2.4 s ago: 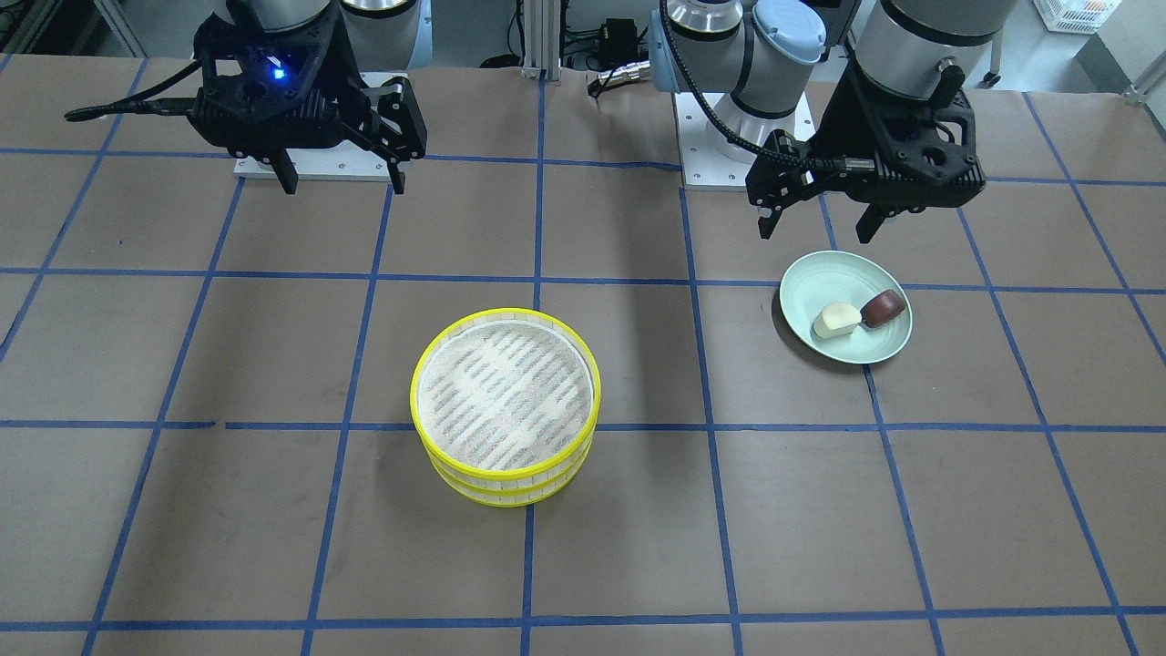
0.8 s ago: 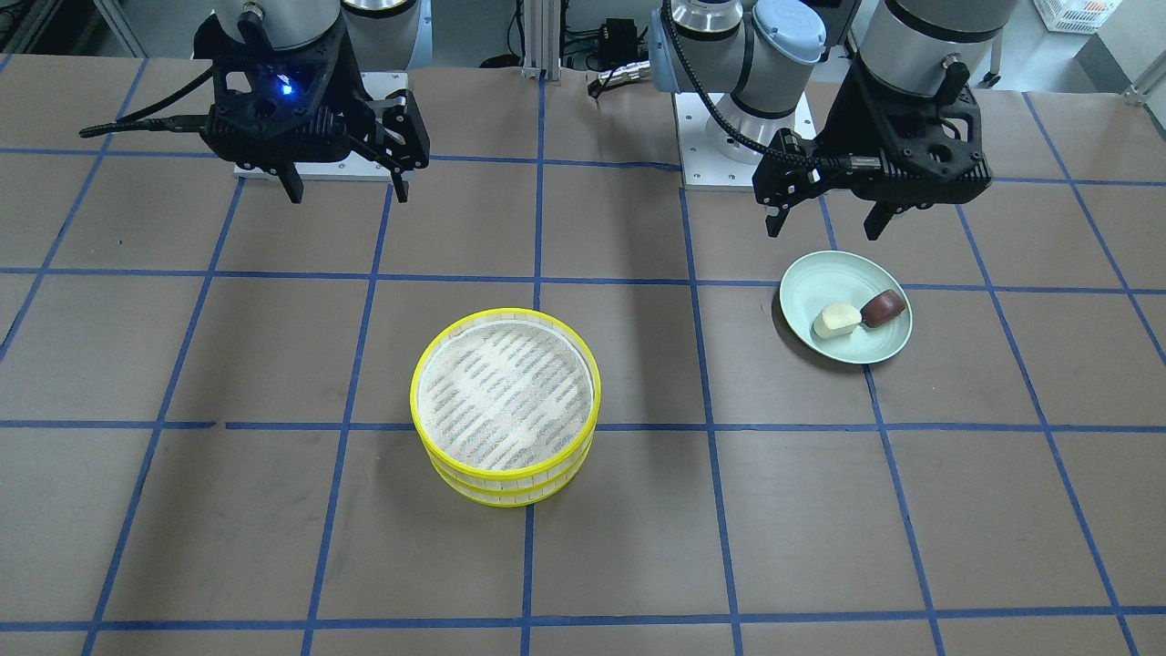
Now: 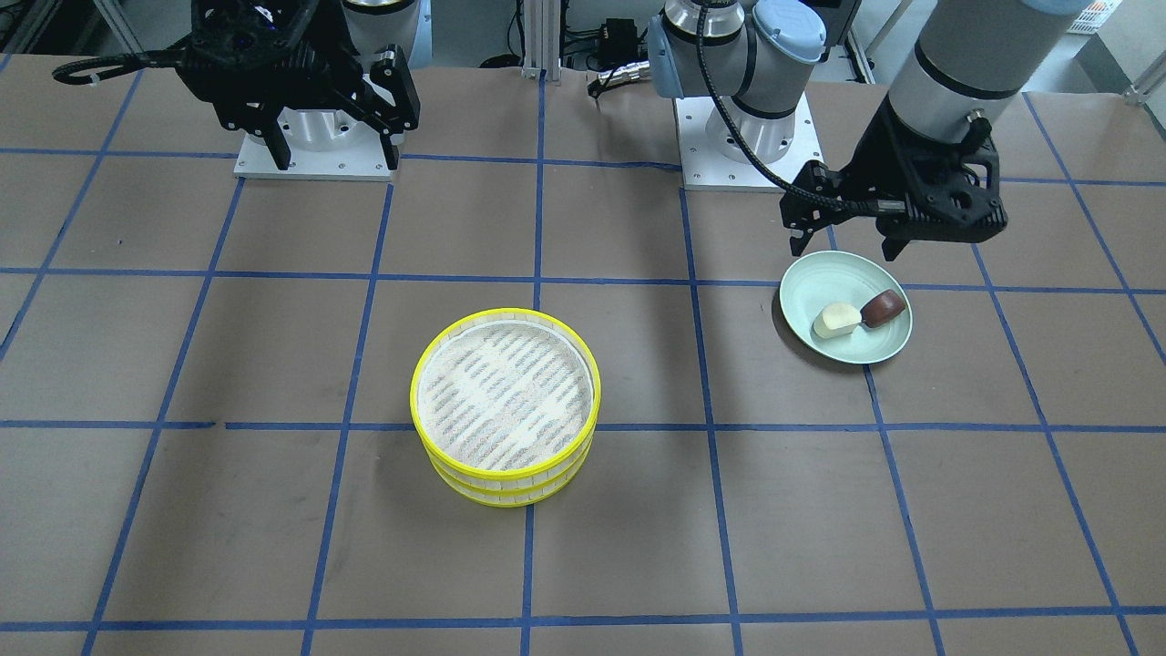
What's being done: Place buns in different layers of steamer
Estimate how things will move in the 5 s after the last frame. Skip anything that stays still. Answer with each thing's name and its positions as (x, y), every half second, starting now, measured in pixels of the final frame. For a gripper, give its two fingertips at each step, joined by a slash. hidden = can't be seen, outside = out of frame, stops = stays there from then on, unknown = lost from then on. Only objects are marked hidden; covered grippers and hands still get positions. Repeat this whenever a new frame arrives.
yellow-rimmed steamer layer: (505, 399) (505, 399) (505, 398) (507, 396) (508, 394) (444, 363) (370, 330) (341, 334) (312, 338) (301, 339) (302, 339)
white bun: (836, 321) (836, 321) (836, 321) (836, 321) (836, 321) (835, 323) (833, 327) (837, 331) (840, 335) (807, 346) (749, 360)
robot's left gripper: (892, 263)/(810, 261) (906, 273)/(833, 273) (907, 293)/(838, 281) (905, 305)/(845, 282) (882, 324)/(828, 302) (866, 328)/(817, 305) (861, 329)/(814, 306) (856, 329)/(818, 309) (845, 327)/(838, 323) (850, 335)/(846, 333) (793, 345)/(789, 344)
robot's right gripper: (391, 165)/(292, 165) (423, 242)/(334, 244) (456, 380)/(382, 382) (452, 394)/(401, 395) (421, 391)/(414, 391) (364, 351)/(357, 351) (255, 332)/(248, 332) (211, 343)/(204, 343) stops

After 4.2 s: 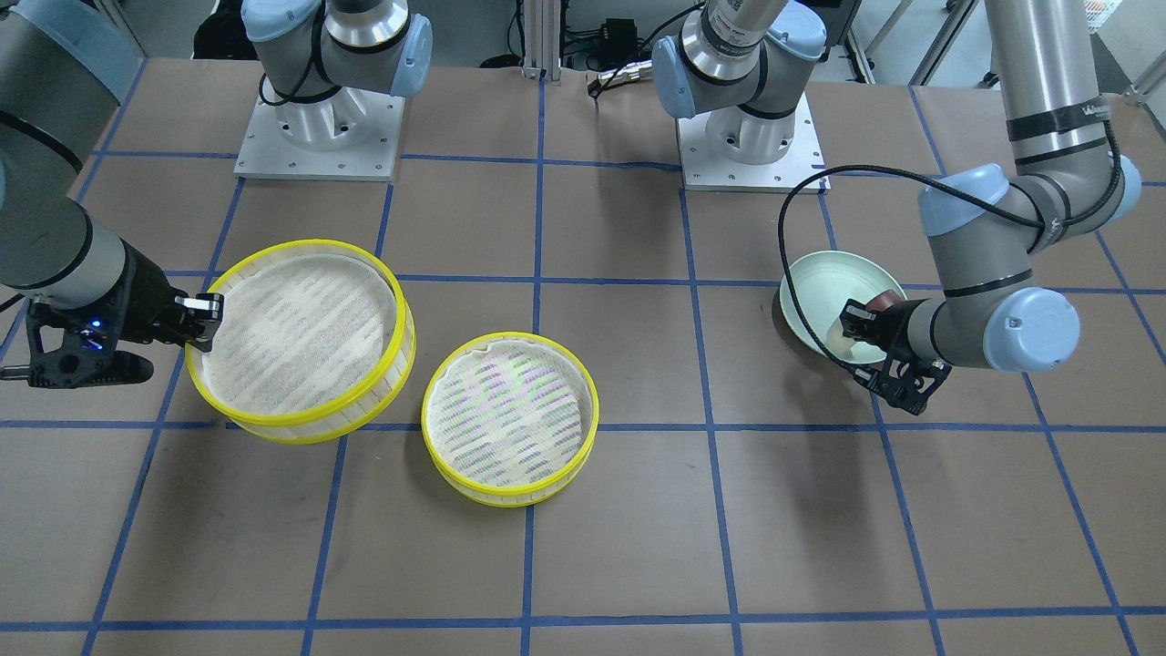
yellow-rimmed steamer layer: (301, 339) (301, 339) (302, 339) (303, 338) (304, 337) (310, 338) (317, 339) (364, 355) (425, 377) (486, 399) (504, 404)
white bun: (842, 337) (784, 352) (726, 366) (649, 384) (551, 406) (518, 418) (501, 429) (483, 428) hidden hidden hidden
robot's left gripper: (851, 330)/(846, 328) (836, 339)/(833, 337) (757, 349)/(754, 349) (660, 379)/(656, 379) (559, 401)/(556, 401) (525, 406)/(522, 406) (556, 405)/(505, 400) (648, 412)/(578, 411) (776, 383)/(703, 384) (899, 332)/(822, 327) (944, 303)/(878, 281)
robot's right gripper: (208, 343)/(201, 344) (210, 343)/(203, 343) (211, 343)/(203, 343) (211, 343)/(203, 343) (212, 342)/(205, 342) (214, 342)/(207, 342) (217, 341)/(210, 342) (270, 350)/(263, 351) (373, 381)/(366, 381) (412, 392)/(405, 391) (420, 392)/(414, 392)

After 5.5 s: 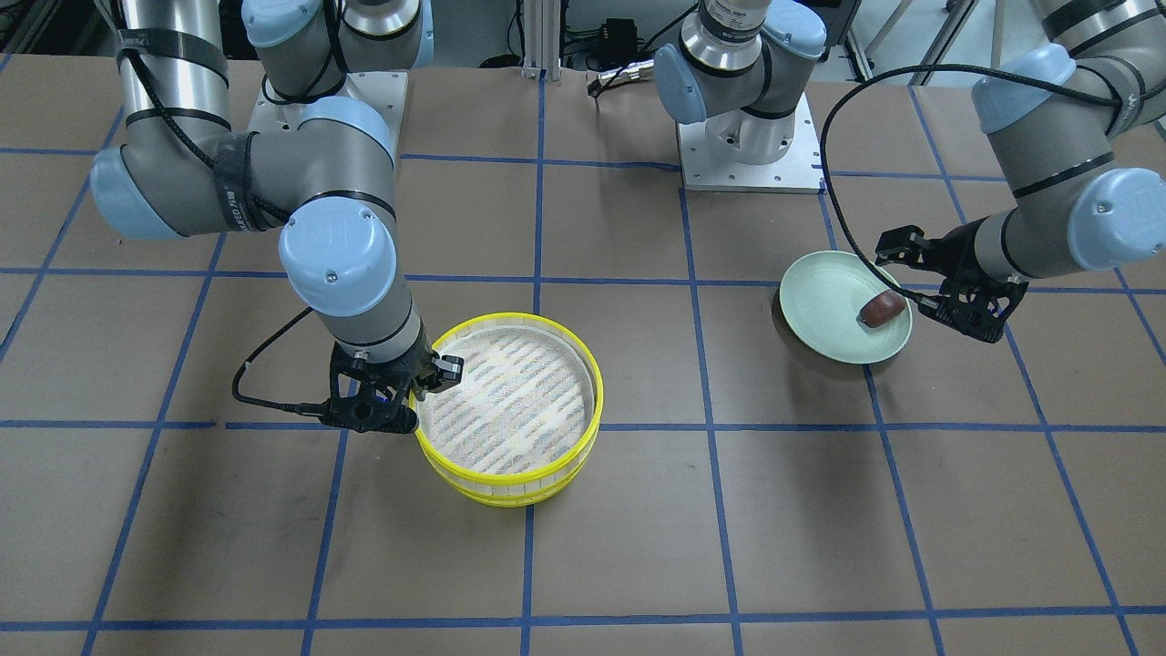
robot's left gripper: (940, 285)/(881, 260) (935, 292)/(880, 268) (919, 308)/(868, 285) (909, 311)/(860, 288) (899, 309)/(851, 286) (900, 314)/(852, 291) (893, 316)/(857, 300) (873, 314)/(863, 309) (883, 314)/(875, 312) (852, 322)/(845, 321) (758, 335)/(751, 335)
robot's right gripper: (422, 392)/(415, 391) (424, 391)/(417, 390) (424, 389)/(417, 388) (432, 387)/(403, 385) (429, 321)/(350, 315) (383, 192)/(290, 185) (341, 169)/(244, 158) (335, 171)/(237, 165) (308, 204)/(203, 202) (274, 206)/(169, 203) (282, 206)/(178, 208)

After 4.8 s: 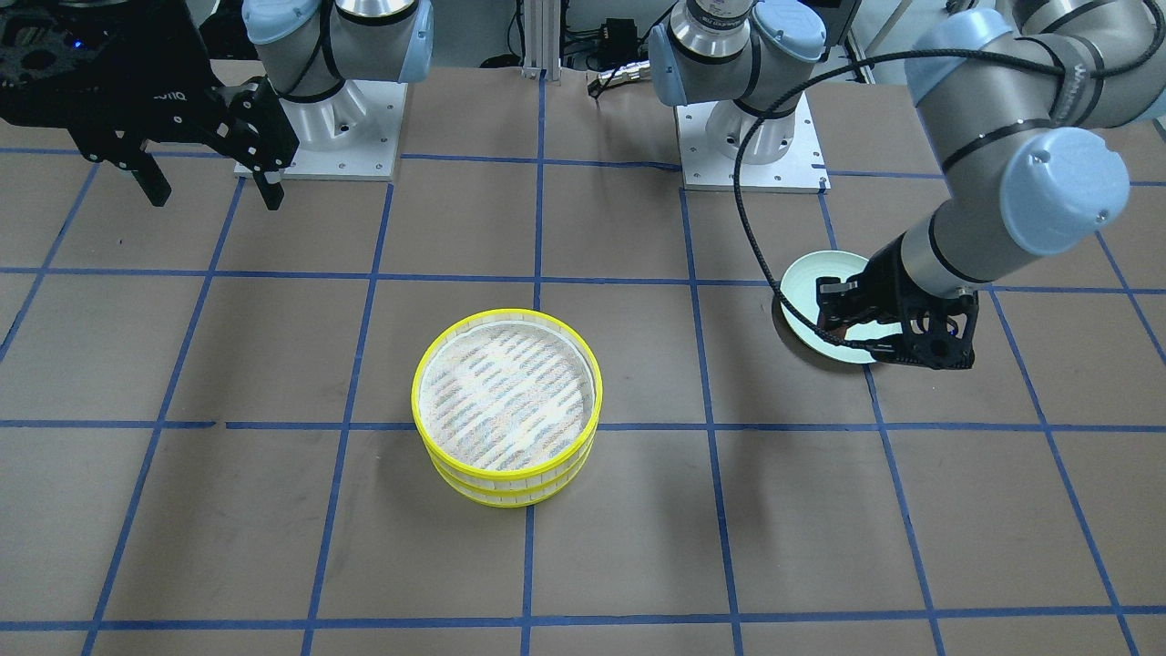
brown bun: hidden hidden (586, 357) (528, 372) (499, 389) (488, 407) (477, 425) stops
robot's left gripper: (808, 327)/(801, 326) (695, 342)/(688, 342) (575, 353)/(568, 353) (521, 372)/(514, 372) (528, 370)/(483, 370) (554, 365)/(482, 363) (590, 375)/(516, 376) (723, 343)/(642, 343) (816, 282)/(730, 284) (852, 252)/(765, 254) (860, 235)/(772, 237)
robot's right gripper: (276, 205)/(171, 203) (288, 210)/(185, 216) (298, 212)/(193, 217) (320, 229)/(217, 238) (319, 220)/(218, 224) (320, 199)/(222, 197) stops

